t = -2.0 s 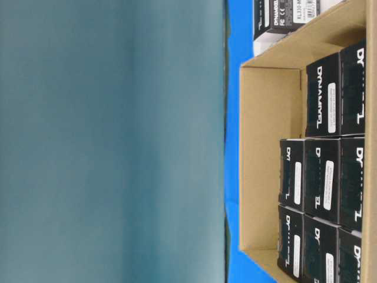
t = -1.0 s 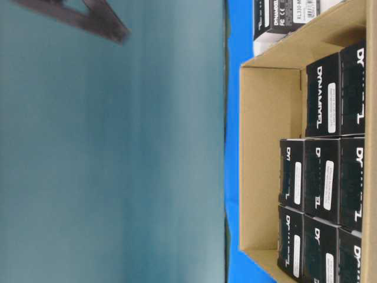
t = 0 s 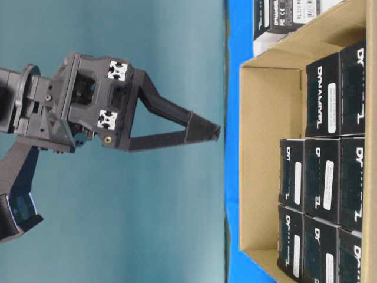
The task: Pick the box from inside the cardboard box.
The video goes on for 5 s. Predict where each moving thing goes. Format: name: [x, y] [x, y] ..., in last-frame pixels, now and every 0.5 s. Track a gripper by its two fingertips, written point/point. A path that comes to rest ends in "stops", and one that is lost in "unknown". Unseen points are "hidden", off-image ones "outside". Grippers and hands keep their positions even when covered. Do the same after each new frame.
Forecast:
small black and white Dynamixel box: [294, 173] [294, 173] [294, 173] [293, 173] [293, 173] [292, 173] [290, 170] [291, 170] [292, 172] [255, 136] [194, 76]
black robot gripper: [219, 133]/[217, 134] [232, 150]/[229, 150] [256, 162]/[250, 162] [273, 166]/[264, 165] [290, 170]/[279, 169] [303, 173]/[290, 171] [302, 167]/[289, 166] [319, 169]/[301, 167] [329, 165]/[309, 165] [282, 127]/[267, 129] [206, 66]/[195, 70]

